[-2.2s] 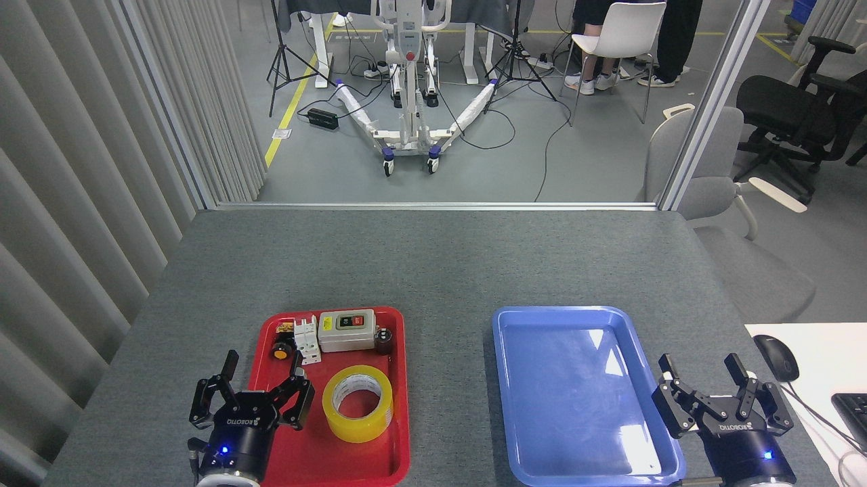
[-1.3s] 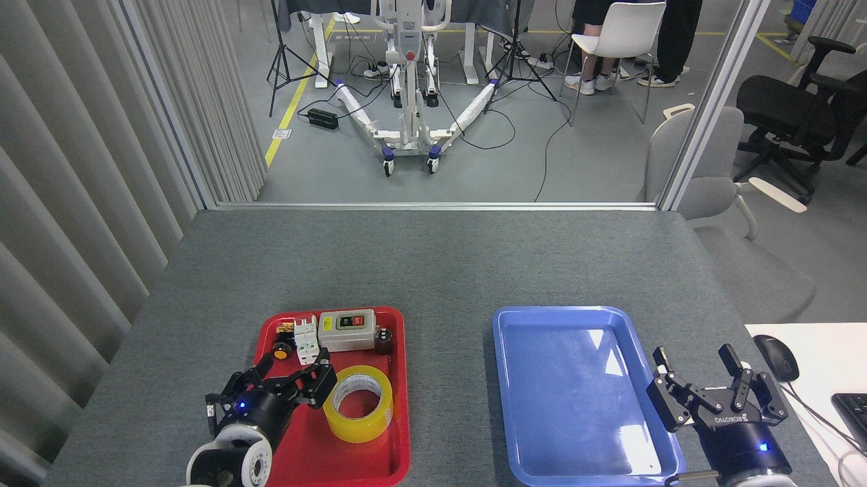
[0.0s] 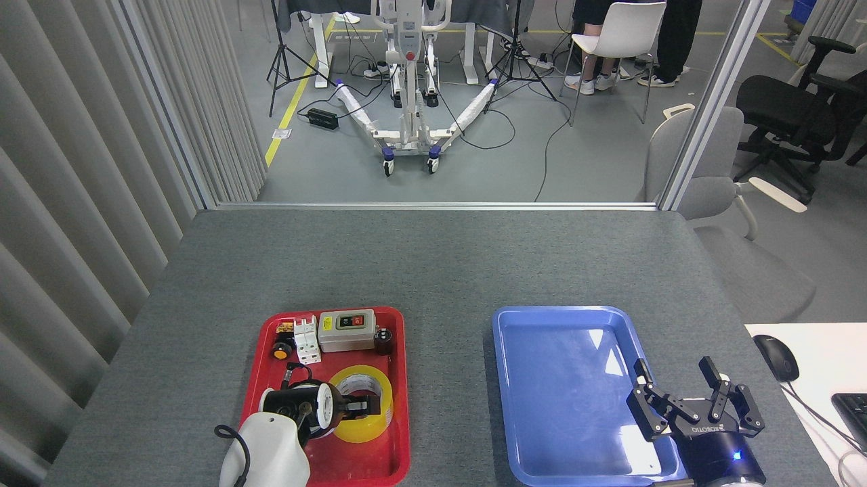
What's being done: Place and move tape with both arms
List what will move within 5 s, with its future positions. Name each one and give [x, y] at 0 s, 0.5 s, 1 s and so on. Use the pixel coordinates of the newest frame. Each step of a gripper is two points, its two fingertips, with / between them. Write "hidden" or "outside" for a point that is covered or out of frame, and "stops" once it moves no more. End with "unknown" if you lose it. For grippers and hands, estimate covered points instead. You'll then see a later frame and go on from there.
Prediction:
yellow tape roll: [358, 403] [358, 403] [358, 403] [350, 401] [366, 388] [404, 378] [434, 381] [439, 398] [433, 429] stops
robot's left gripper: [311, 410]/[363, 403] [311, 407]/[357, 402] [320, 405]/[343, 403] [317, 400]/[325, 400] [341, 389]/[341, 389] [403, 384]/[403, 384] [459, 398]/[459, 398] [461, 417]/[461, 417] [453, 441]/[453, 441] stops
robot's right gripper: [700, 359]/[639, 362] [692, 361]/[631, 364] [694, 364]/[631, 369] [688, 362]/[625, 369] [686, 364]/[624, 371] [682, 363]/[620, 371] [638, 361]/[597, 392] [584, 341]/[555, 374] [552, 352]/[523, 384] [511, 371]/[478, 405] [490, 377]/[457, 411]

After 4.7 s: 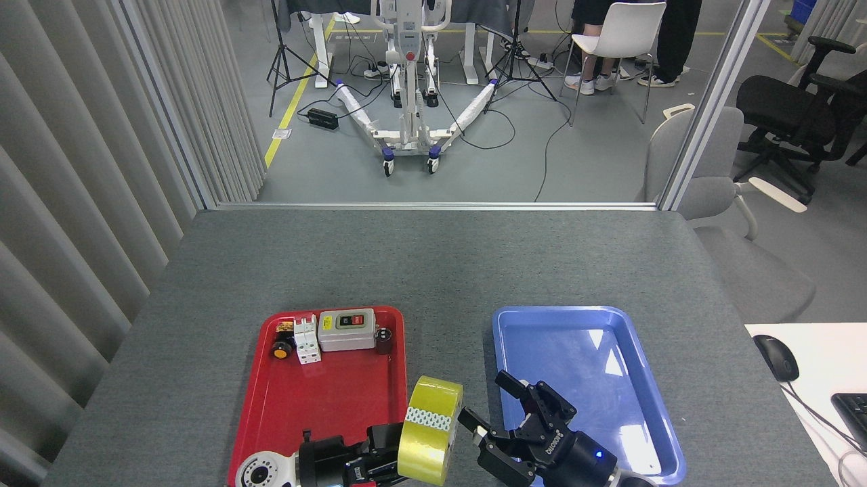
yellow tape roll: [431, 430] [426, 427] [423, 428] [422, 431] [420, 429] [417, 429] [413, 429] [410, 424] [414, 427] [531, 388] [614, 358]
robot's left gripper: [450, 441]/[450, 441] [446, 438]/[446, 438] [443, 439]/[443, 439] [443, 442]/[443, 442] [441, 440]/[441, 440] [438, 438]/[438, 438] [423, 445]/[422, 423] [407, 434]/[406, 413] [333, 372]/[362, 358] [269, 349]/[326, 349] [266, 358]/[322, 350]
robot's right gripper: [499, 375]/[465, 409] [478, 375]/[448, 407] [448, 374]/[424, 403] [446, 378]/[426, 401] [442, 386]/[427, 404] [438, 390]/[428, 401] [435, 391]/[426, 402] [438, 391]/[428, 403] [439, 396]/[430, 407] [578, 372]/[569, 376] [650, 361]/[644, 360]

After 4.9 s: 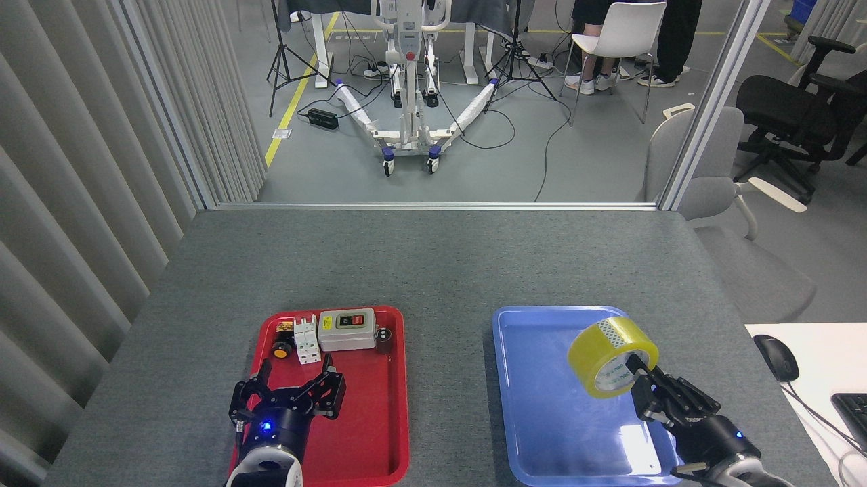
yellow tape roll: [612, 357] [619, 362] [601, 366] [584, 370] [579, 373] [573, 382] stops
robot's left gripper: [268, 359]/[324, 354] [258, 342]/[315, 337] [249, 347]/[310, 348] [249, 357]/[310, 360] [237, 348]/[299, 348] [236, 349]/[298, 349] [243, 352]/[304, 351] [243, 355]/[303, 355] [242, 355]/[302, 354] [244, 347]/[304, 347] [248, 339]/[307, 339]
robot's right gripper: [641, 360]/[633, 360] [653, 367]/[647, 366] [622, 382]/[616, 380] [616, 382]/[604, 377] [616, 385]/[598, 377] [612, 384]/[592, 376] [641, 348]/[598, 337] [704, 329]/[645, 333] [724, 374]/[661, 375] [714, 382]/[652, 383] [706, 377]/[644, 376]

